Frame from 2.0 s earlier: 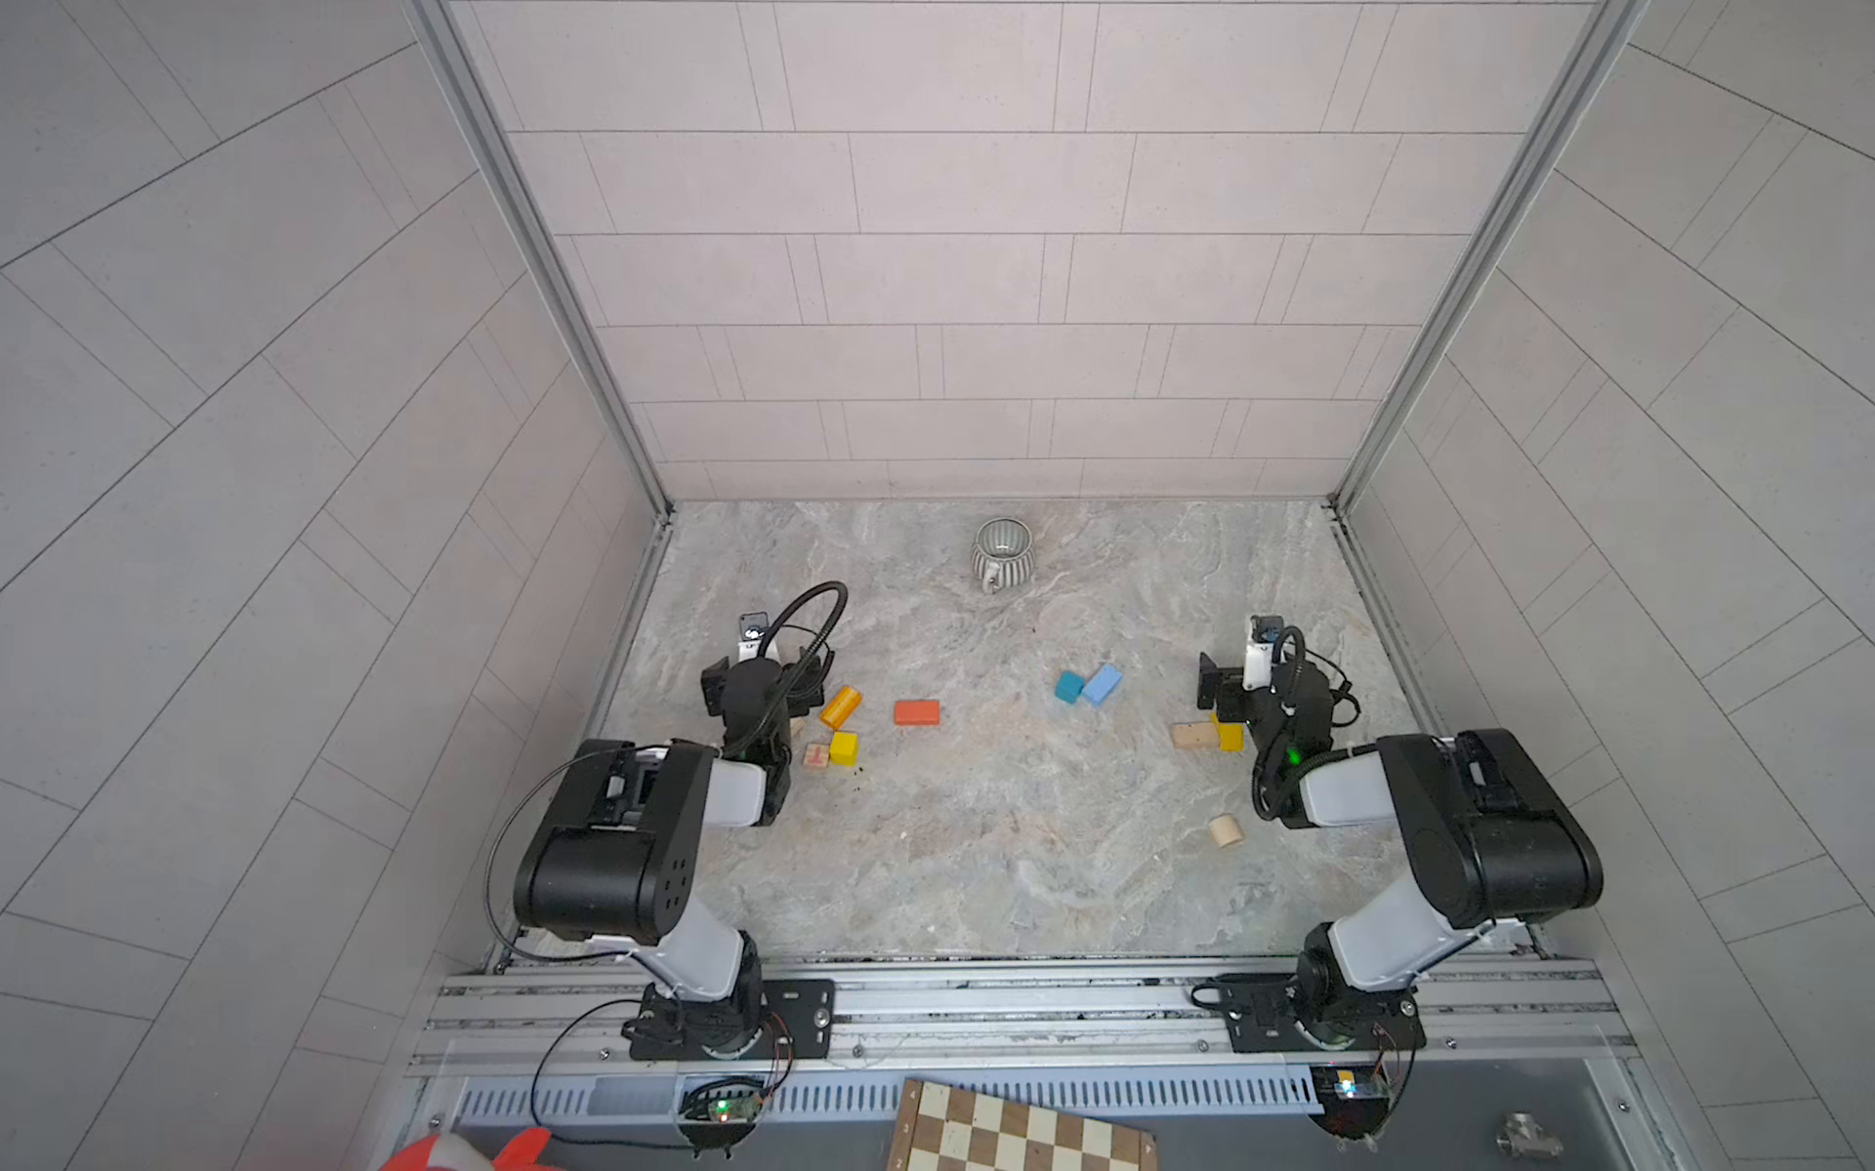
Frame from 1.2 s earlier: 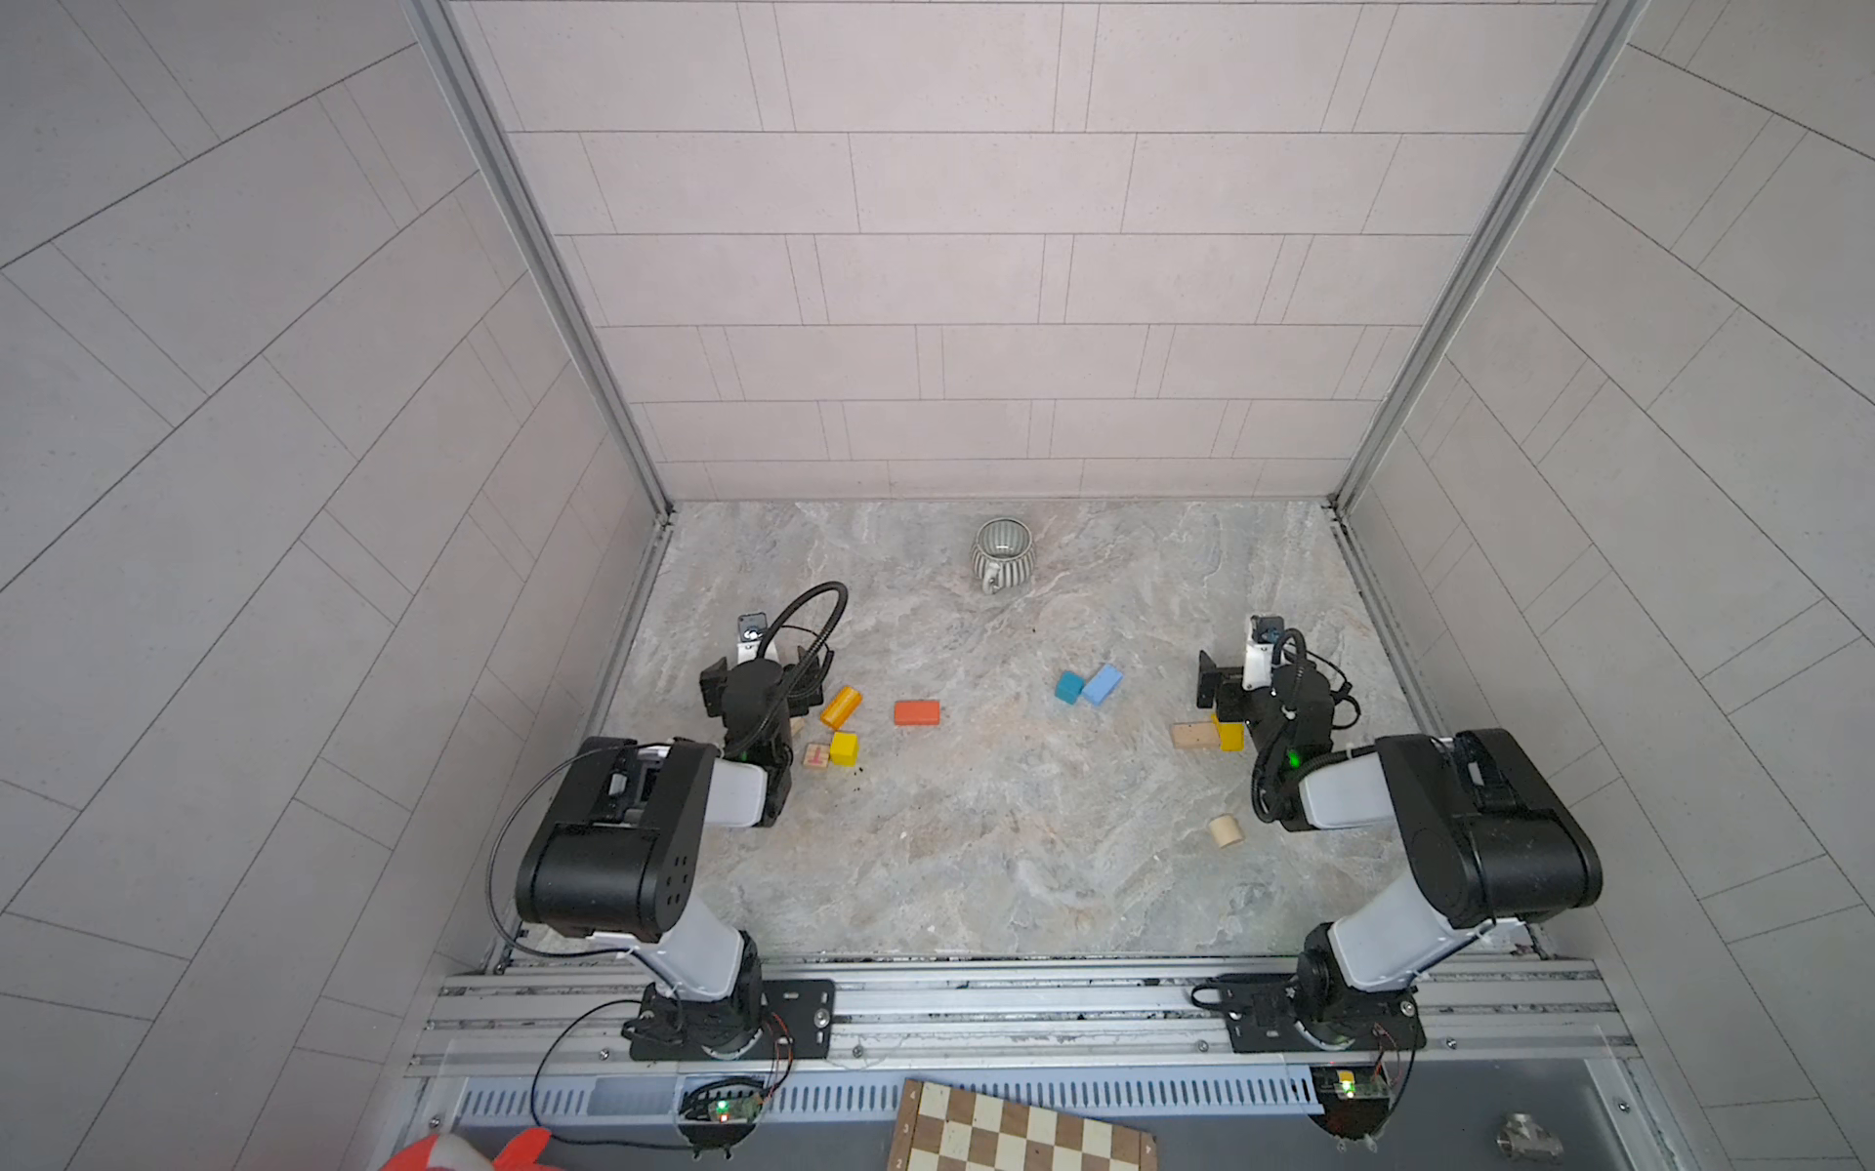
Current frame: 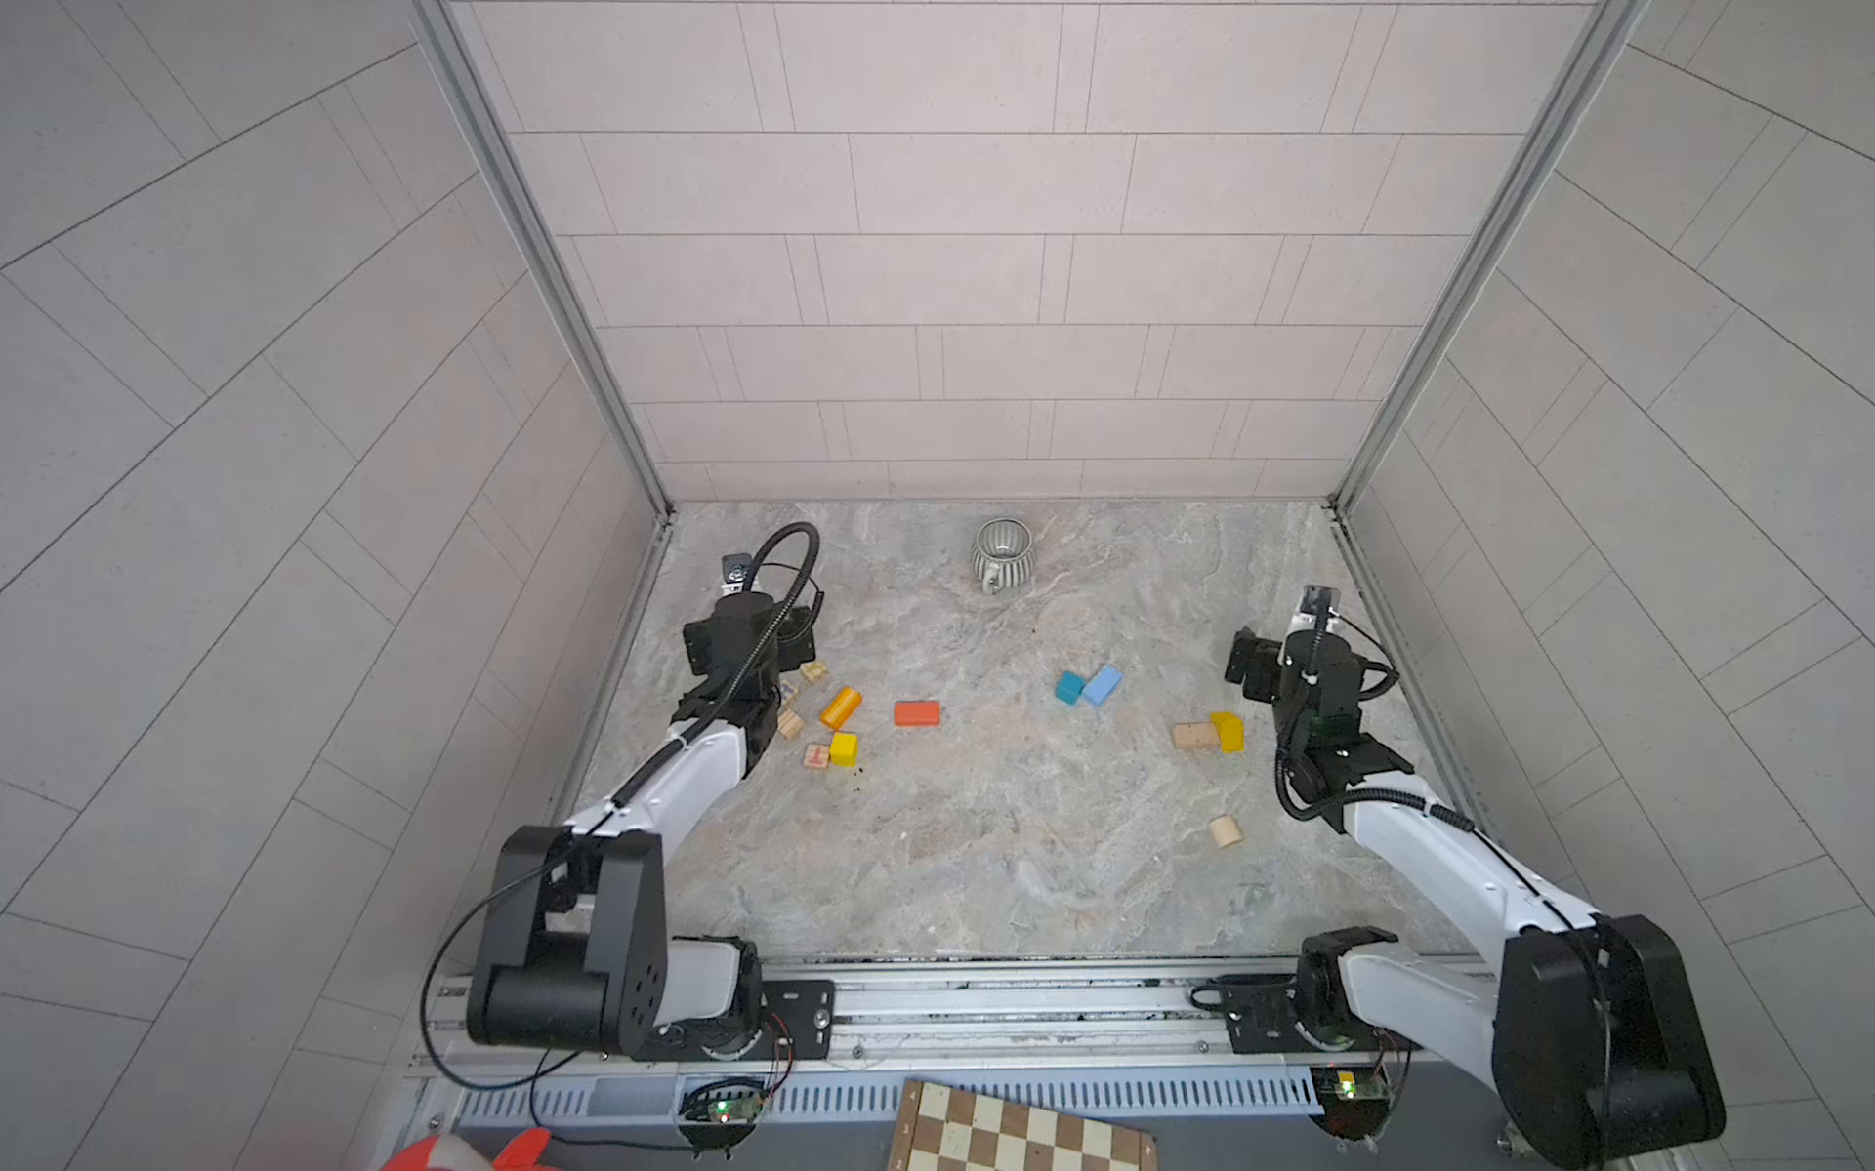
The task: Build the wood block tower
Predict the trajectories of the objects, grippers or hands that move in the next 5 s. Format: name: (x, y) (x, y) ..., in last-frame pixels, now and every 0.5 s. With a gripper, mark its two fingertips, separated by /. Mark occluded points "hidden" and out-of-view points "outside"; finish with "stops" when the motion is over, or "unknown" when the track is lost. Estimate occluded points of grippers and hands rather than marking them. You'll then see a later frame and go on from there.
teal cube: (1069, 685) (1069, 685) (1069, 685) (1069, 685) hidden hidden hidden hidden hidden hidden (1011, 676)
left gripper: (724, 662)/(809, 647) (797, 666)/(882, 666) (820, 717)/(902, 721) (822, 756)/(901, 761) (833, 757)/(912, 760) (839, 746)/(918, 749) (844, 703)/(926, 706) (797, 720)/(882, 714) stops
right gripper: (1228, 676)/(1307, 691) (1174, 693)/(1253, 696) (1118, 698)/(1188, 688) (1071, 705)/(1131, 687) (1060, 699)/(1113, 683) (1060, 693)/(1089, 684) (1058, 685)/(1084, 676) (1034, 679)/(1060, 670) (1002, 682)/(1028, 673) (996, 686)/(1030, 675) (1036, 682)/(1080, 672)

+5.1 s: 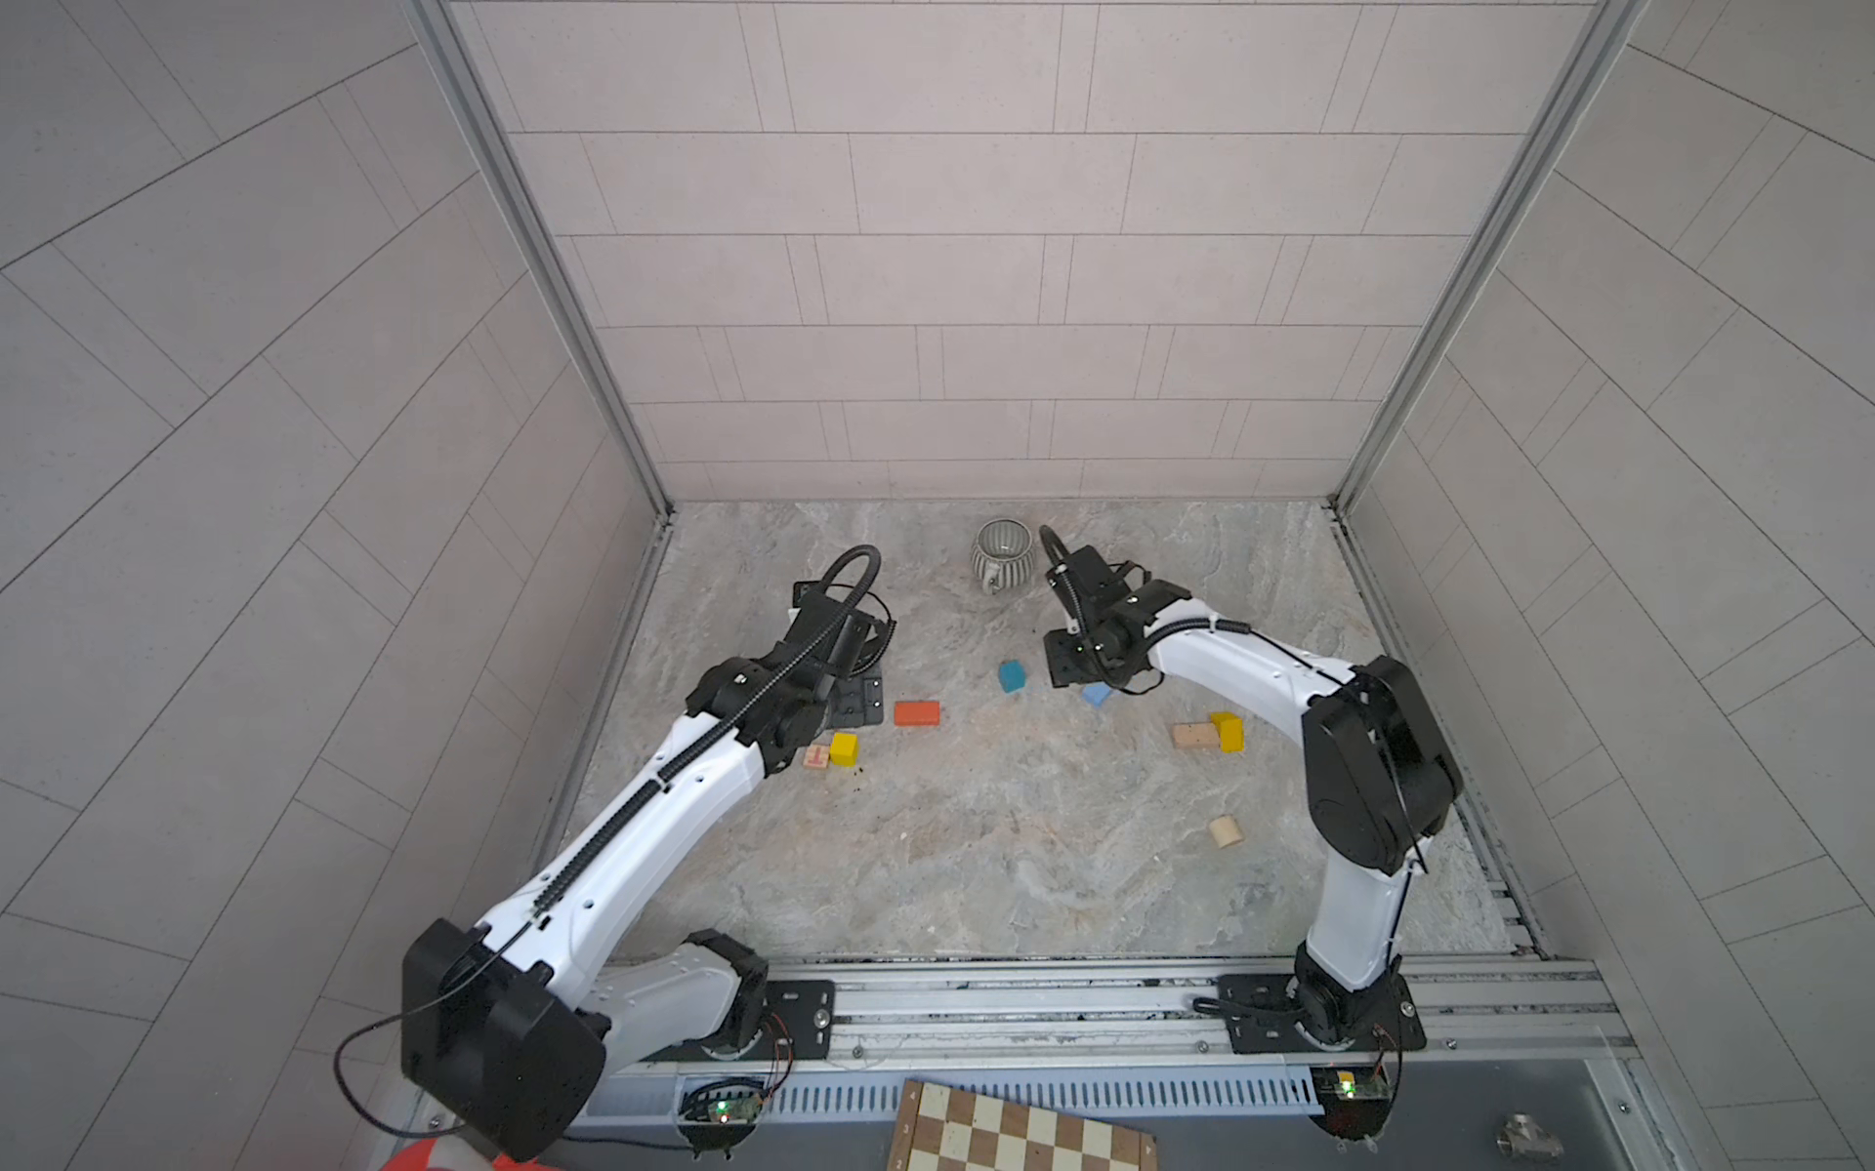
yellow cube: (844, 749) (844, 749) (845, 750) (847, 752) (848, 751) (850, 749) (850, 749) (850, 752) (850, 755) (852, 735) (901, 705)
left gripper: (797, 717)/(873, 720) (818, 733)/(873, 736) (822, 745)/(872, 747) (826, 749)/(865, 749) (828, 723)/(870, 723) (825, 705)/(883, 705) (817, 727)/(884, 727) (818, 745)/(870, 745) (830, 749)/(864, 749) (834, 729)/(867, 729) (884, 699)/(917, 699)
right gripper: (1055, 679)/(1102, 670) (1104, 695)/(1130, 699) (1103, 681)/(1115, 690) stops

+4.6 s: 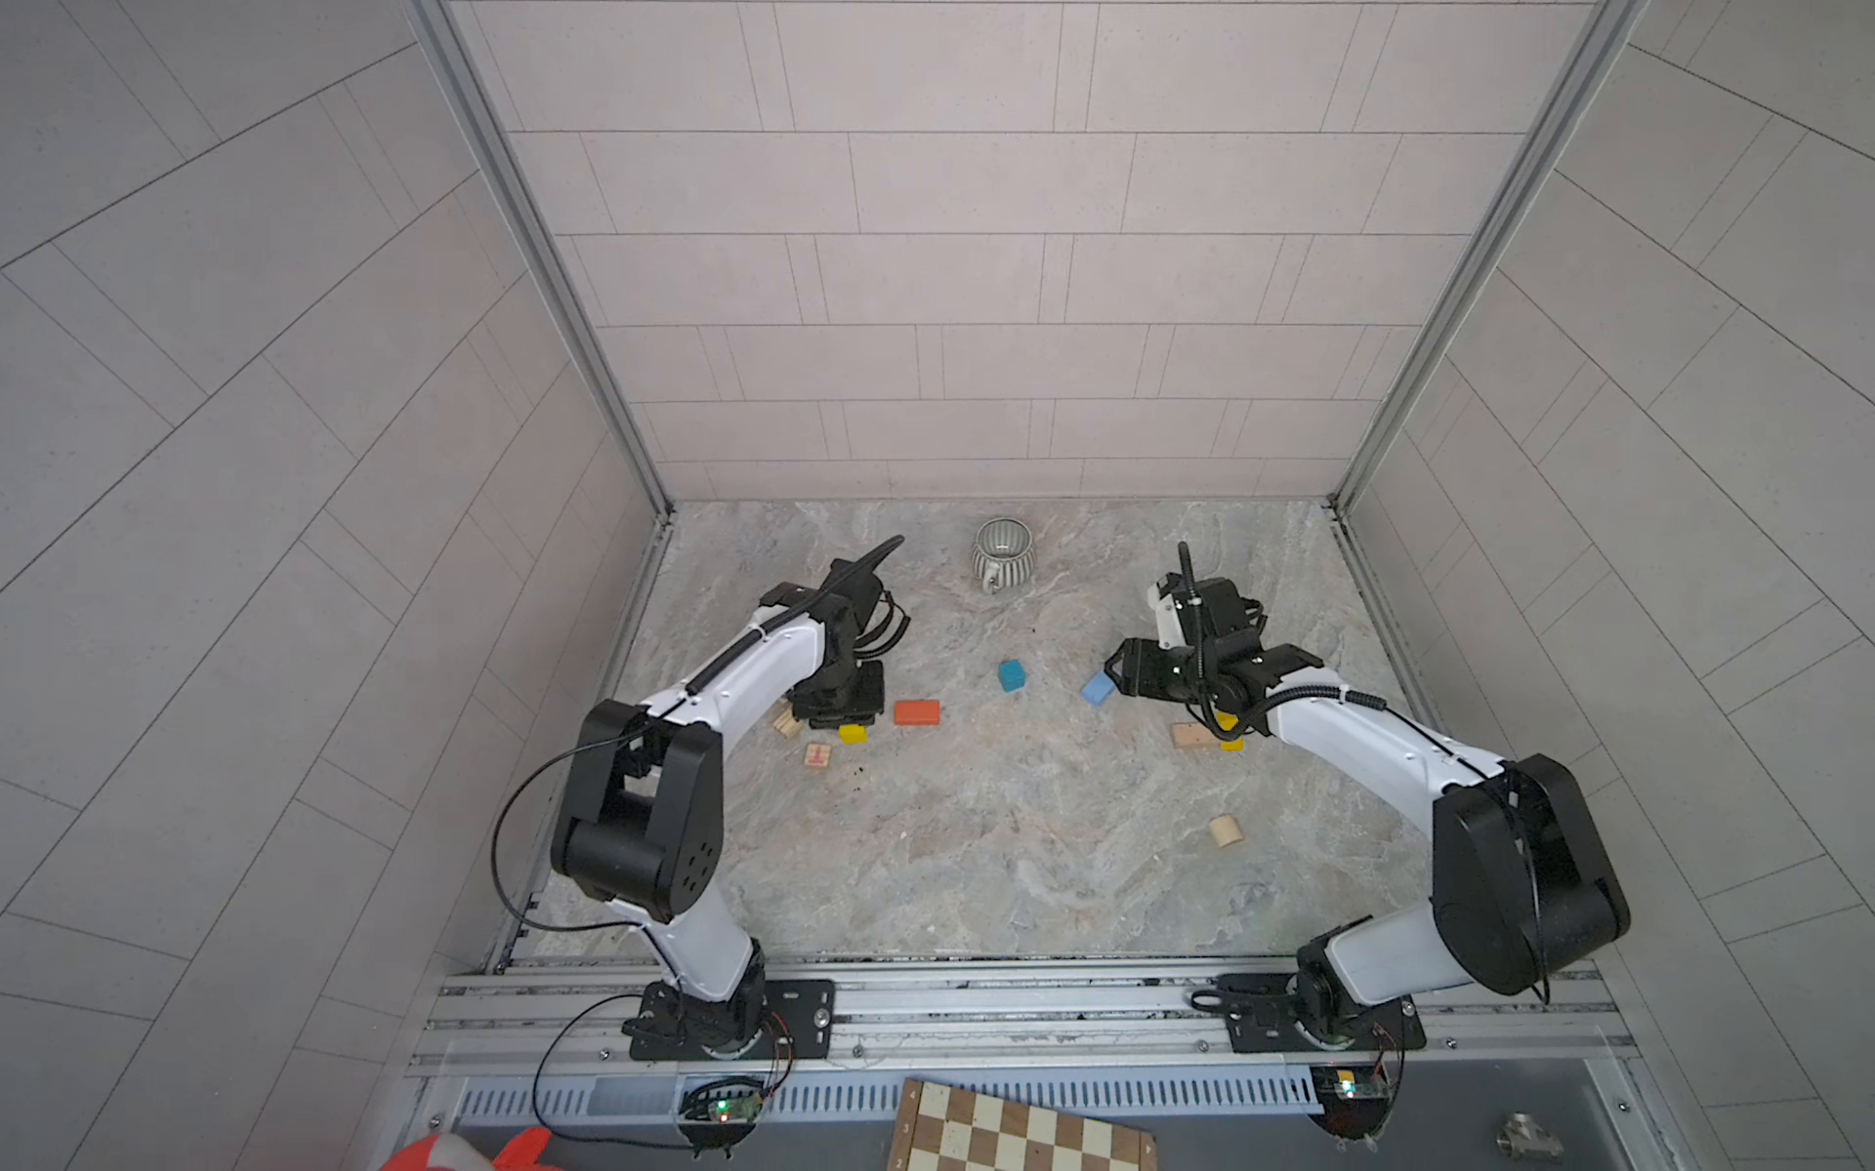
yellow cube: (853, 729) (908, 701) (964, 673) (970, 684) (979, 688) stops
left gripper: (835, 723)/(867, 723) (892, 695)/(924, 695) (949, 667)/(981, 667) (955, 679)/(988, 677) (961, 685)/(996, 679) (959, 684)/(1008, 673) (958, 682)/(1019, 667) (957, 681)/(999, 670) (956, 680)/(978, 672) (958, 679)/(964, 673) (971, 681)/(977, 675)
right gripper: (1107, 673)/(1113, 679) (1110, 673)/(1116, 679) (1113, 673)/(1119, 679) (1110, 676)/(1115, 682) (1107, 676)/(1113, 682) (1106, 676)/(1112, 682) (1105, 676)/(1110, 682) (1089, 674)/(1094, 680) (1073, 672)/(1077, 678) (1056, 670)/(1059, 676) (1046, 670)/(1049, 676)

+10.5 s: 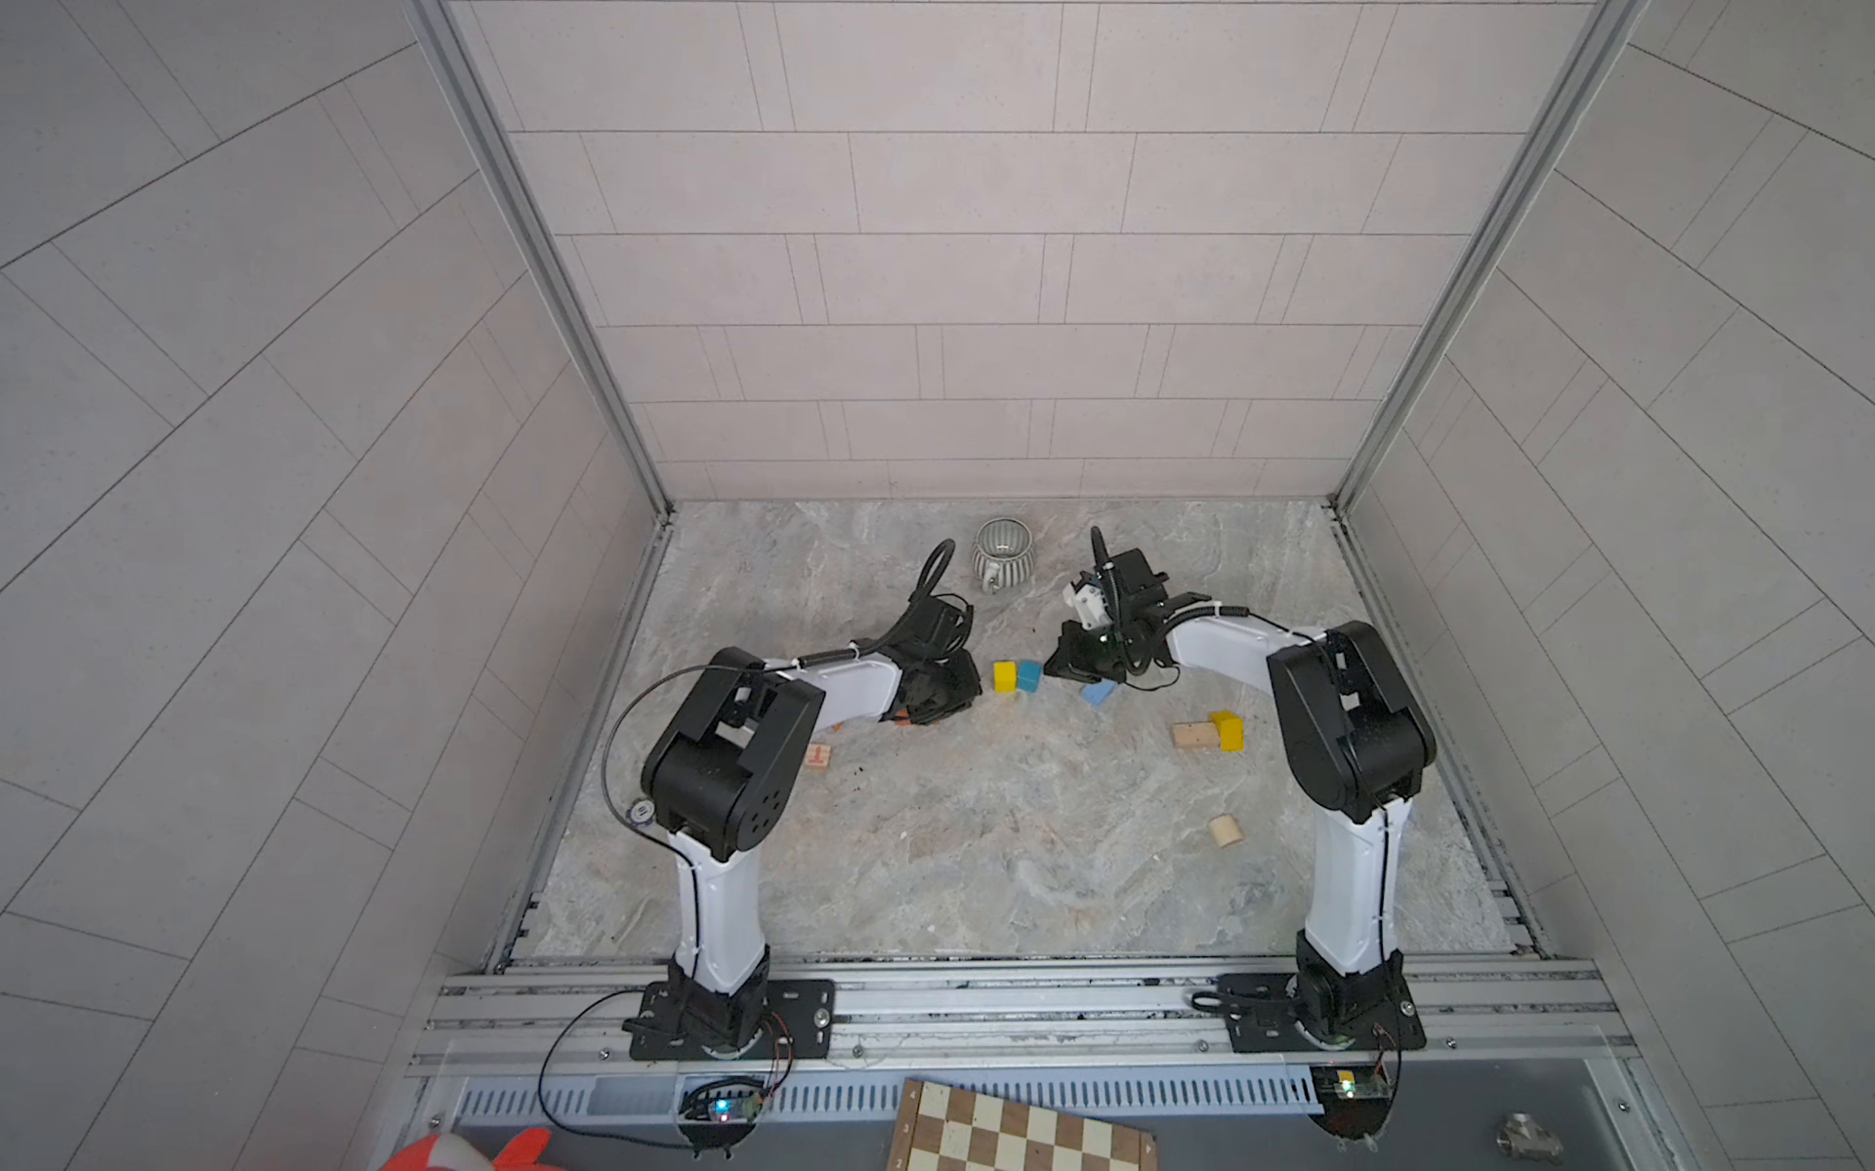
left gripper: (970, 691)/(976, 685) (979, 685)/(984, 679) (984, 685)/(990, 679) (984, 683)/(990, 677) (961, 688)/(973, 680) (902, 703)/(932, 691) (844, 717)/(890, 701) (801, 730)/(854, 711) stops
right gripper: (1046, 670)/(1049, 676) (1034, 667)/(1037, 673) (1034, 671)/(1037, 677) (1032, 676)/(1035, 682) (1023, 676)/(1028, 683) (1002, 669)/(1012, 678) (981, 662)/(996, 672) (948, 681)/(964, 701) (931, 696)/(935, 725) (919, 697)/(922, 728) (914, 697)/(917, 726)

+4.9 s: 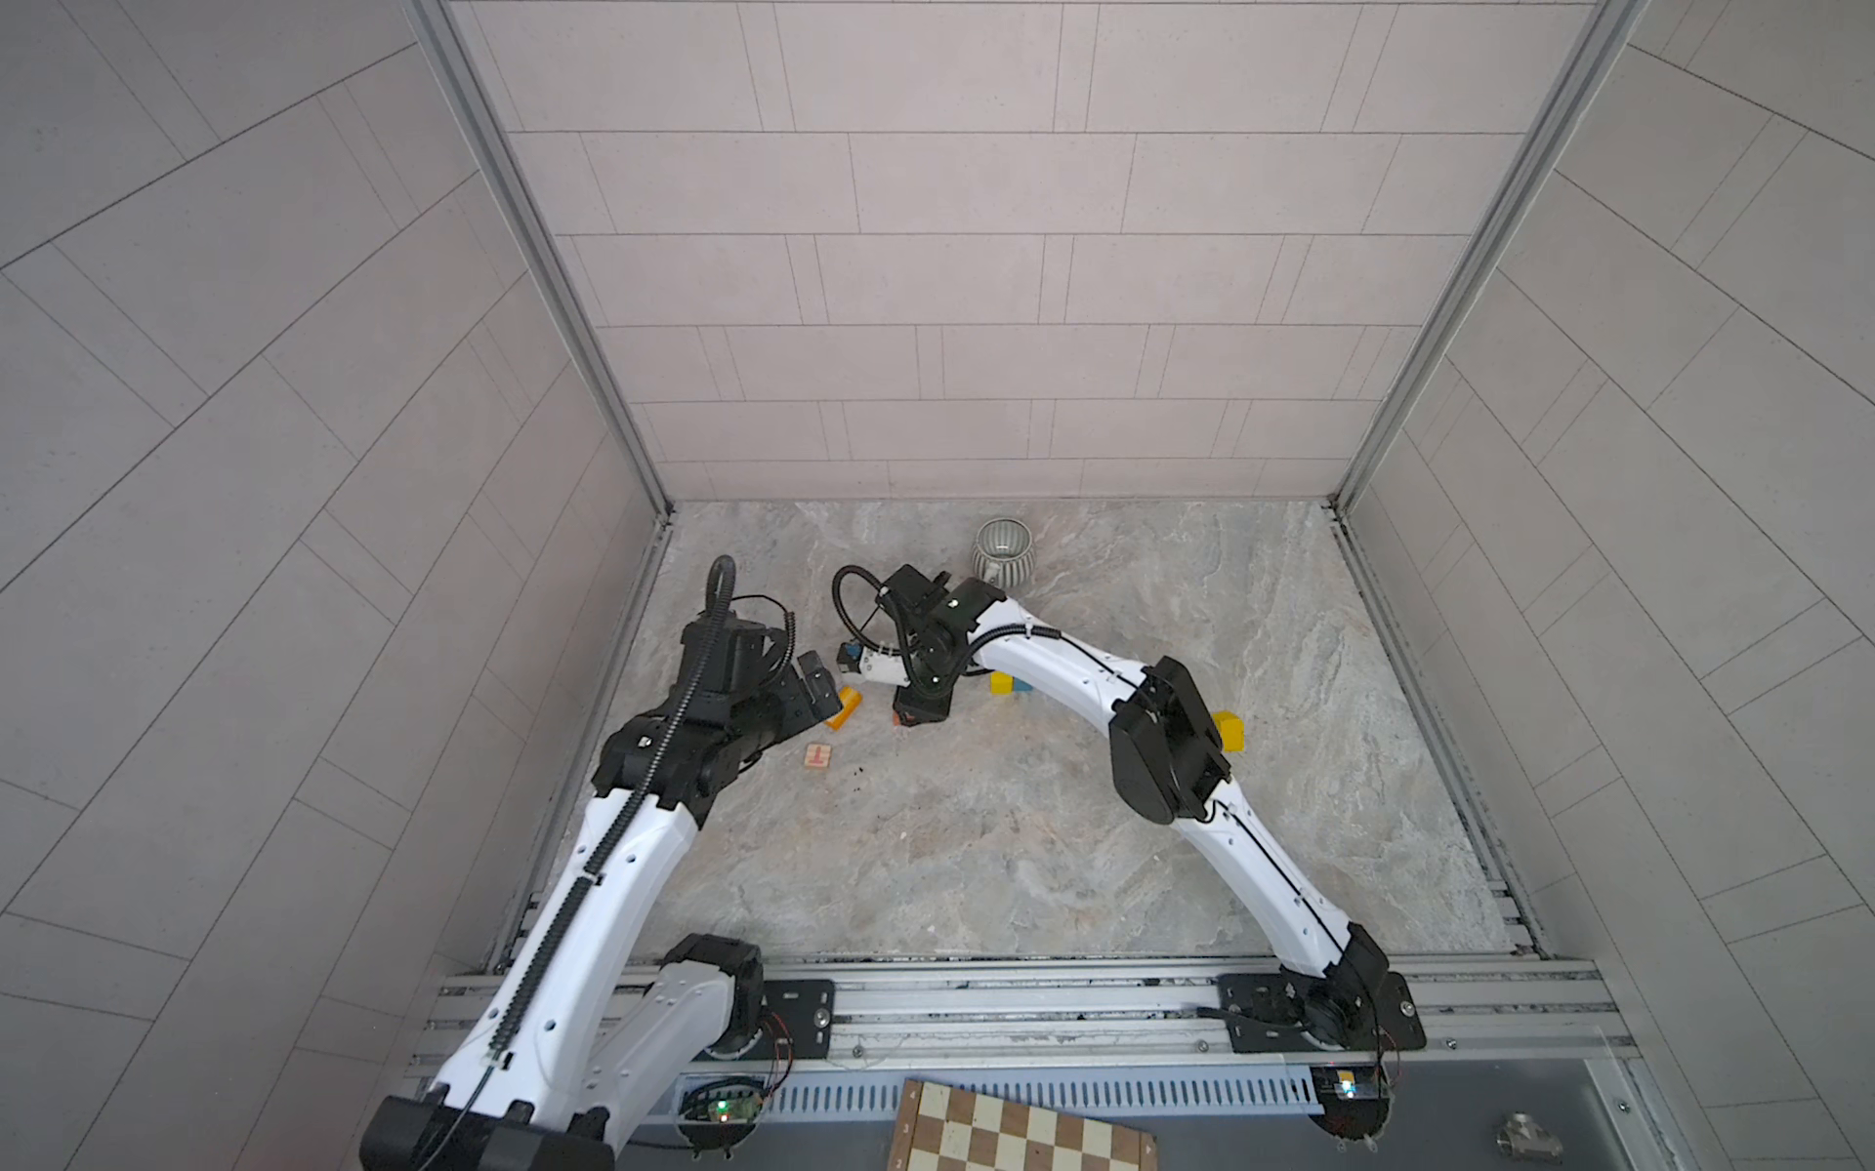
red rectangular block: (917, 711) (917, 711) (918, 711) (921, 709) (936, 700) (969, 680) (1001, 660) stops
right gripper: (914, 697)/(917, 726) (914, 697)/(917, 726) (921, 699)/(921, 728) (928, 698)/(928, 725) (944, 689)/(944, 715) (976, 668)/(976, 695) (1007, 648)/(1007, 674) (1015, 647)/(1015, 674) (1016, 651)/(1016, 678) (1022, 650)/(1022, 685) (1031, 647)/(1031, 685)

